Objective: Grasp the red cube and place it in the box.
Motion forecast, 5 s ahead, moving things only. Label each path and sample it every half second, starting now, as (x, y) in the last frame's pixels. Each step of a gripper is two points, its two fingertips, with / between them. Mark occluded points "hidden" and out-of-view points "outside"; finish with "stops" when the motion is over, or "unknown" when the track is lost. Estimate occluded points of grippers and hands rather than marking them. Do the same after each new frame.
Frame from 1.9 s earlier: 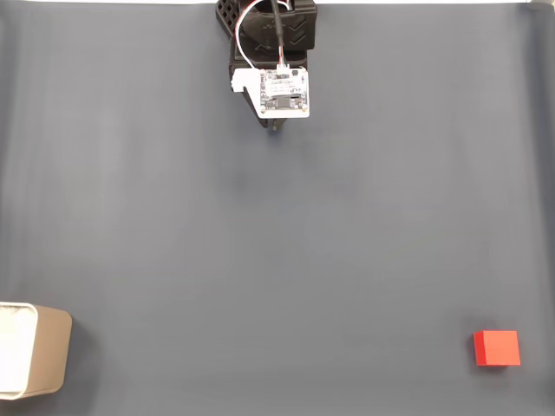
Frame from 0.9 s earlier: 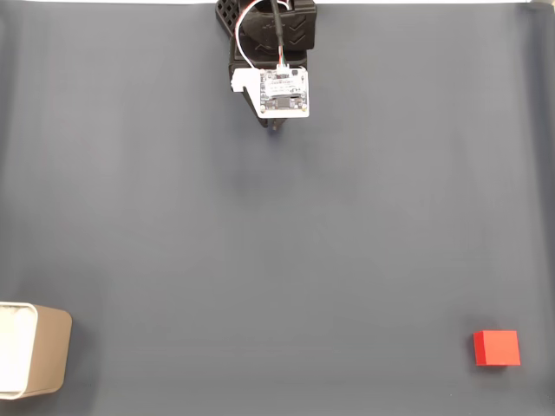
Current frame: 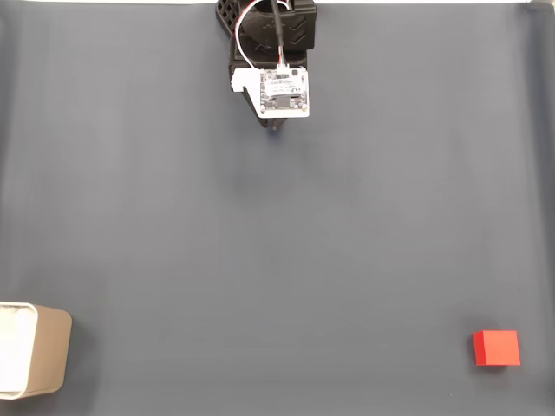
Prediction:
black robot gripper: (265, 127)/(275, 130) (265, 127)/(274, 130) (265, 134)/(274, 137) (266, 152)/(276, 154) (290, 173)/(301, 173) (341, 186)/(353, 184) (387, 202)/(402, 197) (424, 224)/(445, 216) (441, 266)/(488, 236) (462, 306)/(518, 267) (471, 336)/(527, 294)

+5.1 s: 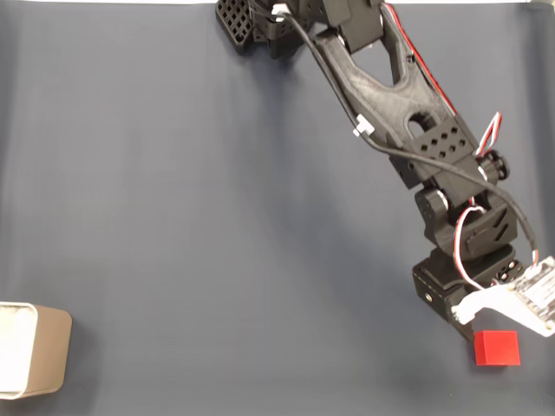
red cube: (497, 348) (497, 348) (497, 348) (497, 348) (502, 345) (508, 342) (513, 335) (514, 333) (516, 325) (511, 320) (464, 330)
black robot gripper: (473, 341)/(528, 299) (474, 355)/(526, 315) (473, 358)/(524, 317) (476, 359)/(524, 319) (481, 358)/(527, 318) (488, 355)/(530, 317) (495, 352)/(531, 319) (497, 349)/(530, 321) (498, 338)/(531, 314) (491, 333)/(526, 309) (442, 343)/(482, 323)

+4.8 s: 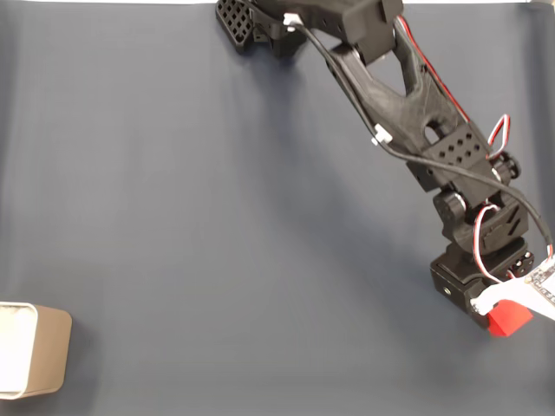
red cube: (509, 316) (396, 352) (284, 387) (168, 389) (79, 370) (35, 353) (0, 340) hidden hidden hidden hidden
black robot gripper: (487, 329)/(525, 305) (373, 363)/(417, 350) (259, 397)/(310, 395) (142, 392)/(197, 406) (58, 368)/(104, 394) (26, 353)/(47, 383) (0, 340)/(2, 372) (0, 335)/(1, 366) (0, 330)/(0, 361) stops

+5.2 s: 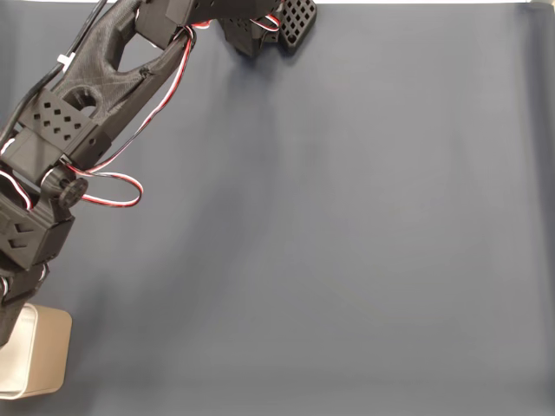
black robot gripper: (0, 329)/(0, 359) (0, 328)/(18, 380) (0, 330)/(15, 387) (0, 330)/(6, 386) (40, 338)/(45, 380) (106, 350)/(117, 370) (185, 328)/(198, 334) (250, 263)/(261, 266) (264, 208)/(276, 211) (266, 182)/(276, 183) (265, 168)/(275, 170)

